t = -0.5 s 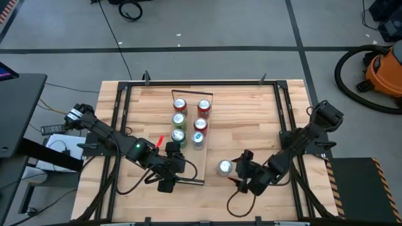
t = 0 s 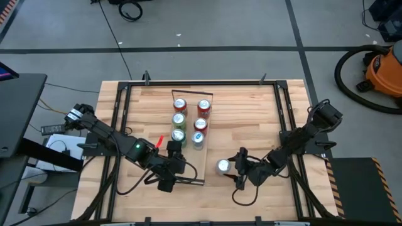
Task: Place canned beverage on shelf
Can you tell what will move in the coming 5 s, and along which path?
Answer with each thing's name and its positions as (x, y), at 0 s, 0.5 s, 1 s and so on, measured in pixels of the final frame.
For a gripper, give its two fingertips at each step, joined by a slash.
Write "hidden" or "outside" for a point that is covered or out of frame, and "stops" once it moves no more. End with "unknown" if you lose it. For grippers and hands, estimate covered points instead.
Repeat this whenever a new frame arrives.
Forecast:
silver beverage can: (223, 167) (220, 167) (216, 168) (205, 163) (195, 160) (193, 161) stops
robot's left gripper: (186, 160)/(183, 177) (190, 162)/(187, 175) (185, 161)/(183, 173) (182, 154)/(181, 167) (184, 145)/(185, 158) (183, 145)/(184, 157) (183, 145)/(184, 157) (176, 140)/(177, 153) (165, 129)/(166, 140) (156, 121)/(157, 131) (152, 121)/(153, 130)
robot's right gripper: (224, 174)/(226, 161) (218, 175)/(220, 162) (216, 174)/(218, 160) (205, 172)/(207, 158) (195, 170)/(197, 156) (193, 167)/(198, 154) (194, 172)/(198, 157) (202, 167)/(205, 150) (220, 148)/(223, 133) (237, 124)/(241, 111) (245, 119)/(248, 107)

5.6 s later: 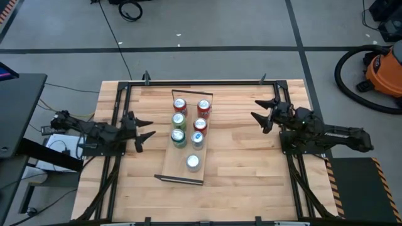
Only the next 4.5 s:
robot's right gripper: (251, 112)/(255, 101) (258, 98)/(266, 91) stops

